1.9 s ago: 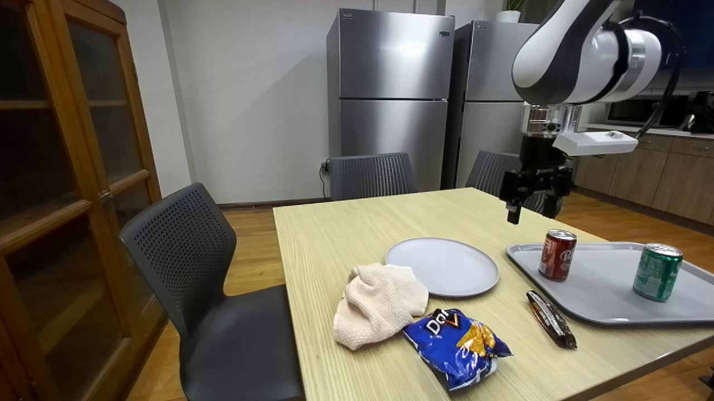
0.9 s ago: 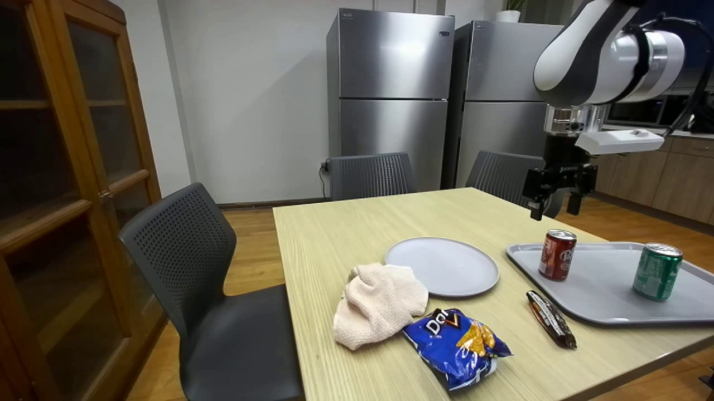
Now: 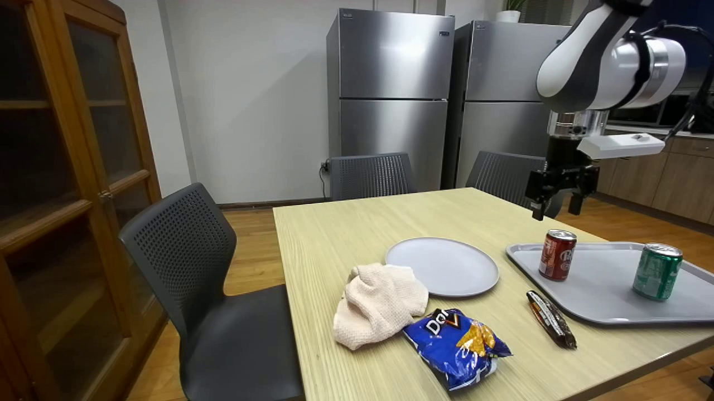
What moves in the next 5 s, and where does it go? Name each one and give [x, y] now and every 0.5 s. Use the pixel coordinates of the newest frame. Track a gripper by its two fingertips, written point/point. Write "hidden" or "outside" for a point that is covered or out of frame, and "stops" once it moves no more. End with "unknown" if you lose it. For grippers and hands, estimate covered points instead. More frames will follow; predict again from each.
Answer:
red soda can: [557, 255] [557, 255] [557, 255] [557, 255] [557, 255] [557, 255] [559, 255] [553, 252] [530, 236] [504, 240] [480, 244]
gripper: [571, 213]/[540, 219] [579, 214]/[547, 221] [576, 221]/[545, 227] [575, 229]/[544, 235] [575, 236]/[545, 243] [576, 241]/[545, 248] [570, 245]/[549, 250] [564, 242]/[544, 247] [541, 226]/[522, 232] [510, 224]/[493, 230] [489, 232]/[472, 239]

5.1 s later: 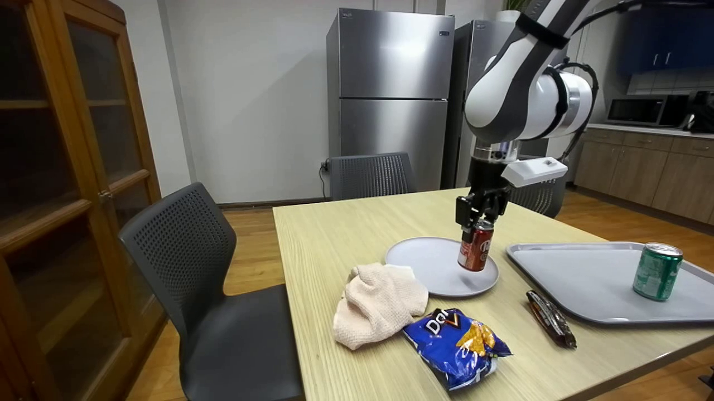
red soda can: [475, 246] [467, 252] [457, 261] stops
gripper: [484, 234]/[468, 241] [475, 240]/[459, 248] [465, 248]/[449, 258] [467, 244]/[445, 258] [469, 241]/[445, 257] [468, 219]/[442, 232] [474, 190]/[447, 200] [503, 179]/[474, 188] [545, 178]/[512, 186] [587, 181]/[551, 188] [601, 186]/[564, 192]

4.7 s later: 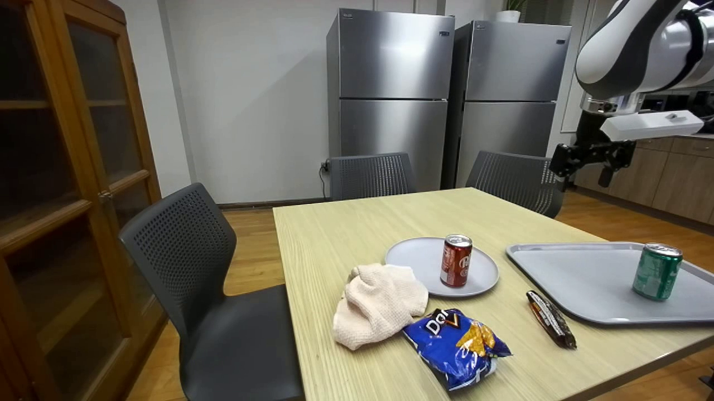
gripper: [600, 185]/[563, 191] [601, 186]/[564, 192] [616, 194]/[576, 199] [656, 203]/[609, 207] [685, 216]/[633, 217] [698, 227]/[642, 227] [702, 240]/[645, 240] [700, 248]/[644, 248] [698, 250]/[642, 250] [698, 255]/[642, 255] [686, 259]/[647, 258]

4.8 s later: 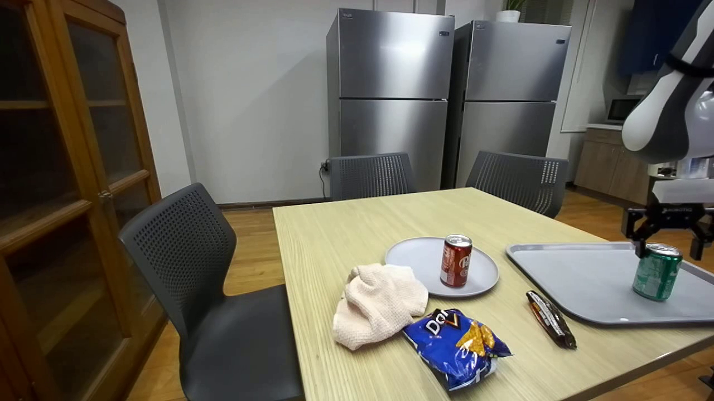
green soda can: [657, 272] [653, 263] [645, 251] [610, 226] [575, 223] [547, 222] [522, 224] [499, 227] [482, 230] [470, 232] [464, 235]
gripper: [694, 257]/[642, 256] [684, 258]/[647, 258] [671, 239]/[636, 240] [633, 213]/[602, 215] [594, 211]/[567, 213] [565, 210]/[541, 212] [539, 211]/[516, 214] [514, 214]/[493, 219] [495, 215]/[476, 221] [482, 218]/[463, 224] [475, 220]/[457, 228]

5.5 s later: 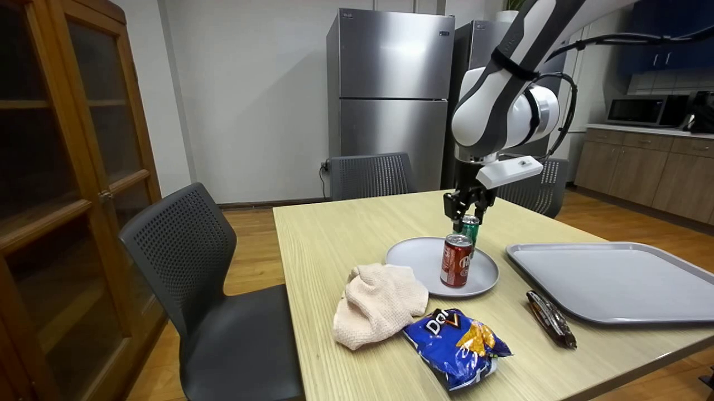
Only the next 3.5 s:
gripper: [476, 223]/[458, 231] [480, 215]/[454, 227] [485, 206]/[458, 216] [499, 195]/[470, 202] [519, 193]/[488, 200] [540, 194]/[506, 200] [559, 194]/[524, 200] [565, 194]/[530, 200]

